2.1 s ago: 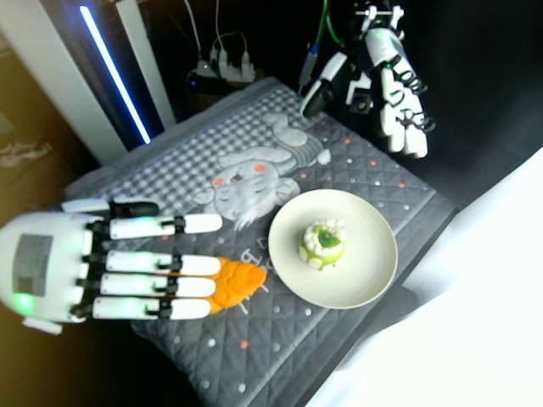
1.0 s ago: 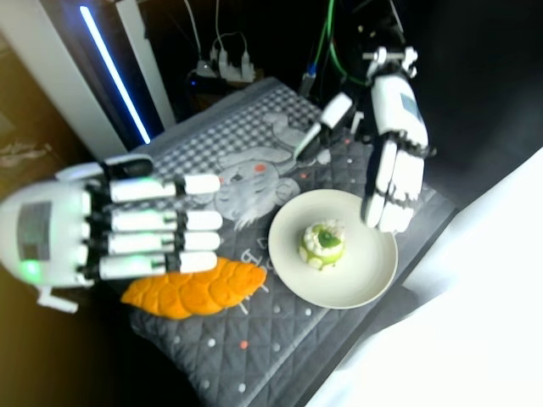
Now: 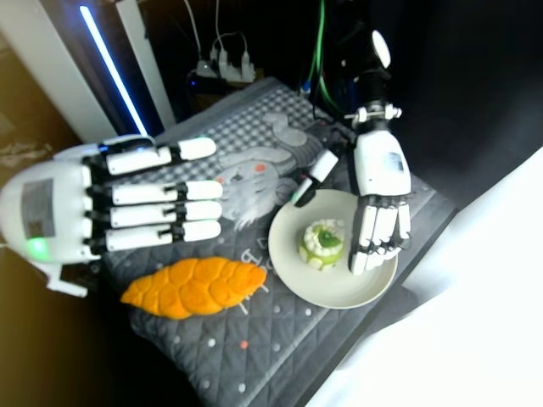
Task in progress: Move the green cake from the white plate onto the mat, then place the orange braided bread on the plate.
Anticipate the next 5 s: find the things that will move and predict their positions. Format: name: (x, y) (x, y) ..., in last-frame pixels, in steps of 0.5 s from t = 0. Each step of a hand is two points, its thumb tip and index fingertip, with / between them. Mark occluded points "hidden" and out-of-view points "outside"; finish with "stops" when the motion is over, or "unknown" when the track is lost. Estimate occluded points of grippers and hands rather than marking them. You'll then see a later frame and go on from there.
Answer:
green cake: (322, 245) (322, 245) (315, 228) (313, 197) (307, 162) (290, 122) (289, 125) (294, 140) (295, 149) stops
left robot hand: (153, 142)/(214, 146) (152, 140)/(213, 143) (152, 140)/(214, 143) (152, 139)/(214, 144) (153, 140)/(215, 146) (152, 141)/(216, 148) (151, 140)/(216, 150) (149, 138)/(216, 152) (152, 148)/(218, 163) (160, 197)/(225, 222) (160, 230)/(229, 285)
right robot hand: (295, 203)/(356, 271) (297, 213)/(344, 275) (300, 207)/(331, 253) (298, 177)/(326, 221) (292, 143)/(317, 184) (276, 106)/(293, 141) (274, 111)/(290, 142) (279, 119)/(301, 155) (271, 102)/(315, 159) (274, 85)/(319, 131) (273, 66)/(314, 112)

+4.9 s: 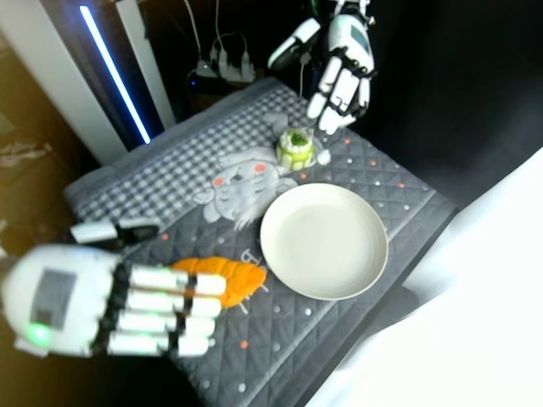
orange braided bread: (194, 287) (194, 287) (194, 287) (190, 283) (185, 279) (195, 265) (213, 245) (231, 225) (267, 229) (306, 240) (325, 244)
left robot hand: (157, 230)/(224, 285) (173, 232)/(248, 286) (177, 238)/(255, 283) (171, 252)/(246, 279) (167, 258)/(239, 276) (179, 245)/(248, 262) (201, 224)/(265, 240) (223, 203)/(282, 218) (258, 207)/(318, 222) (296, 216)/(357, 233) (299, 201)/(367, 205)
right robot hand: (271, 67)/(311, 116) (281, 60)/(326, 97) (288, 57)/(336, 76) (289, 51)/(345, 54) (290, 49)/(349, 47) (289, 51)/(349, 51) (285, 52)/(349, 56) (282, 54)/(349, 61) (279, 61)/(346, 67) (278, 70)/(343, 74) (278, 68)/(345, 68)

